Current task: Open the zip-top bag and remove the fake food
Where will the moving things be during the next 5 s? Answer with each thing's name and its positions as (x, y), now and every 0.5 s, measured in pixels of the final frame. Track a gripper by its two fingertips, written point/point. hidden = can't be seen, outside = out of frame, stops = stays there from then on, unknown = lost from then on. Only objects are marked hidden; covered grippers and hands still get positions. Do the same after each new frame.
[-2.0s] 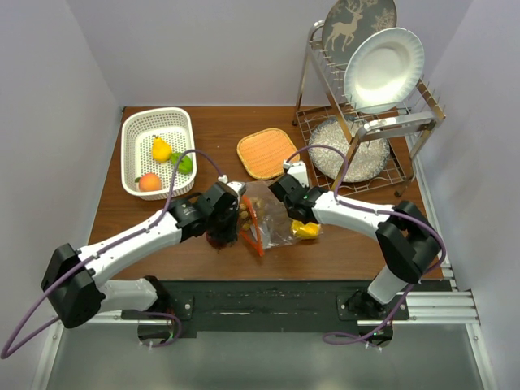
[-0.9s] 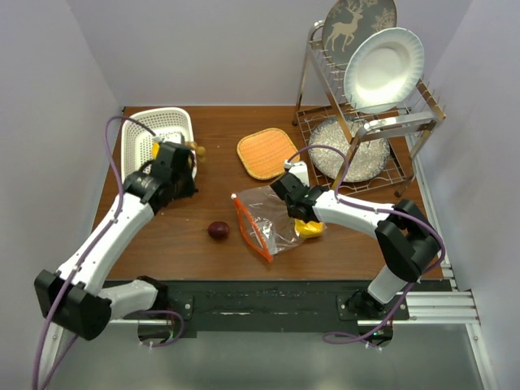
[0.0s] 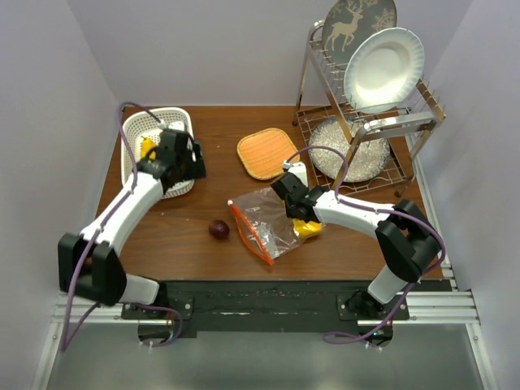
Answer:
clear zip-top bag with orange zipper: (272, 223) (271, 224) (271, 224) (271, 224) (271, 224) (270, 224) (270, 225) (269, 226) (266, 228) (261, 231) (258, 231)
dark purple plum: (219, 229) (216, 225) hidden (219, 223) (199, 200) (172, 178) (180, 178) stops
yellow bell pepper: (307, 227) (306, 227) (306, 227) (305, 227) (305, 227) (304, 227) (304, 227) (302, 228) (297, 233) (289, 237) (281, 238)
yellow pear: hidden hidden (290, 204) (288, 204) (287, 204) (287, 204) (286, 204) (285, 204) (281, 207) (278, 210) hidden
robot's left gripper: (179, 175)/(201, 171) (203, 228)/(227, 227) (203, 225)/(229, 226) (213, 223)/(227, 224) (184, 183)/(200, 179) (155, 182)/(176, 173) (163, 179)/(178, 173) (216, 231)/(217, 231) (243, 236)/(243, 236) (238, 239)/(238, 239) (237, 237)/(237, 237)
robot's right gripper: (297, 209)/(297, 209) (295, 209)/(295, 209) (294, 209)/(294, 209) (294, 210)/(294, 210) (293, 210)/(293, 210) (293, 210)/(293, 210) (292, 211)/(292, 211) (290, 211)/(290, 211) (287, 214)/(287, 214) (277, 219)/(277, 219) (280, 218)/(280, 218)

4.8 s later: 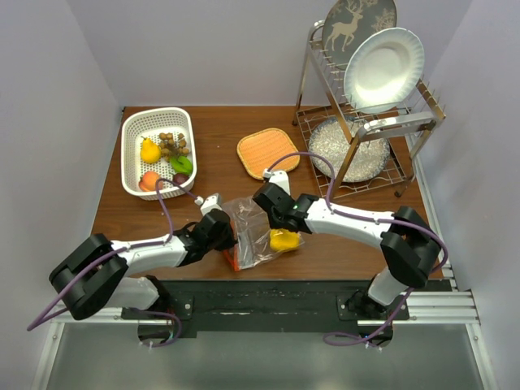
yellow bell pepper: (284, 239) (274, 237) (264, 235) (266, 242) (270, 245) (275, 245) (271, 244) (266, 238) (263, 232) (253, 230) (237, 233)
yellow pear: hidden hidden (266, 219) hidden hidden (268, 213) (266, 212) (264, 212) (262, 213) (264, 207) (265, 203)
robot's left gripper: (238, 237)/(238, 237) (235, 237)/(235, 237) (229, 238)/(232, 238) (235, 236)/(245, 237) (236, 241)/(253, 243) (238, 241)/(255, 244) (242, 242)/(259, 246) (244, 243)/(261, 246) (243, 237)/(262, 240) (236, 235)/(255, 237) (221, 240)/(242, 241)
robot's right gripper: (277, 218)/(277, 218) (275, 209)/(275, 209) (277, 212)/(277, 212) (280, 228)/(280, 228) (274, 230)/(280, 228) (286, 230)/(294, 227) (286, 246)/(291, 245) (278, 248)/(286, 245) (273, 246)/(282, 242) (279, 241)/(282, 240) (286, 236)/(289, 236)

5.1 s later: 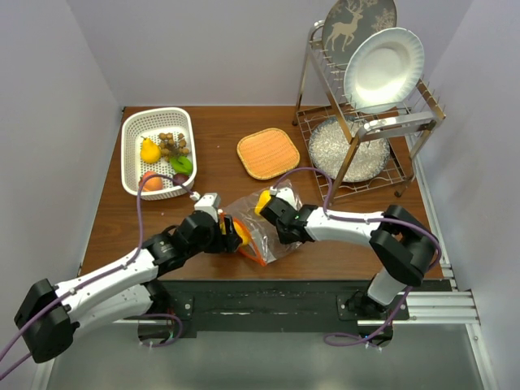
clear zip-top bag with orange zipper: (264, 223) (265, 222) (264, 222) (264, 223) (267, 225) (270, 226) (277, 233) (281, 242) (279, 244) (282, 245) (284, 245)
yellow bell pepper: (235, 233) (216, 213) (182, 177) (165, 178) (160, 180) stops
yellow pear: (266, 202) (266, 201) (266, 201) (266, 201) (266, 202) (268, 203) (274, 211) (274, 224) stops
robot's left gripper: (220, 239)/(240, 240) (199, 226)/(222, 224) (167, 185)/(188, 175) (155, 176)/(179, 164) (187, 194)/(200, 190) (220, 236)/(229, 235) (244, 243)/(252, 243) (245, 242)/(249, 242) (225, 244)/(235, 244) (239, 249)/(241, 249) (250, 252)/(255, 251)
robot's right gripper: (287, 236)/(290, 235) (290, 232)/(293, 232) (288, 232)/(291, 232) (281, 231)/(294, 227) (271, 205)/(294, 200) (264, 188)/(288, 185) (282, 199)/(285, 198) (274, 206)/(274, 206) (273, 200)/(273, 200) stops

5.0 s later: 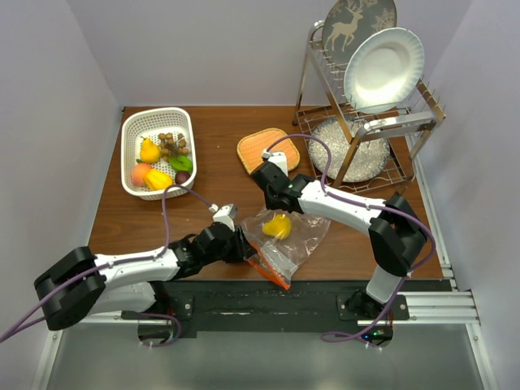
clear zip-top bag with orange zipper: (284, 245) (284, 238) (287, 235) (292, 241) (297, 244) (302, 246) (306, 247) (306, 247) (305, 248) stops
yellow pear: (277, 227) (279, 218) (282, 218) (285, 230) (291, 237) (298, 240) (303, 240) (305, 241) (298, 242) hidden (279, 245)
robot's left gripper: (250, 251)/(256, 251) (250, 249)/(257, 248) (252, 247)/(259, 246) (258, 243)/(274, 242) (269, 242)/(289, 246) (274, 242)/(296, 248) (275, 242)/(298, 248) (278, 243)/(300, 250) (282, 245)/(305, 254) (282, 244)/(301, 253) (272, 246)/(291, 254)
robot's right gripper: (275, 200)/(275, 200) (273, 201)/(292, 198) (282, 201)/(295, 200) (286, 214)/(291, 214) (286, 222)/(289, 222) (289, 225)/(298, 224) (297, 218)/(318, 216) (310, 228)/(317, 228) (305, 233)/(306, 233) (301, 238)/(301, 238) (305, 231)/(305, 231)

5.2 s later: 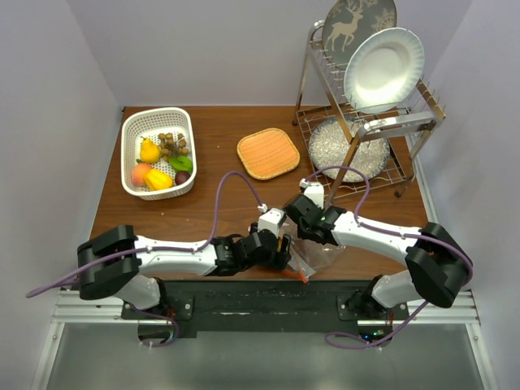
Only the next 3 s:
yellow pear: (279, 245) (248, 226) (215, 199) hidden hidden hidden (147, 136)
robot's left gripper: (270, 248)/(289, 256) (247, 251)/(267, 258) (201, 194)/(221, 188) (171, 129)/(189, 120) (162, 136)/(186, 125) (204, 189)/(231, 186) (223, 213)/(249, 215)
robot's right gripper: (306, 229)/(306, 229) (307, 227)/(307, 227) (304, 225)/(304, 225) (300, 226)/(300, 226) (294, 226)/(302, 225) (283, 218)/(310, 214) (284, 215)/(312, 212)

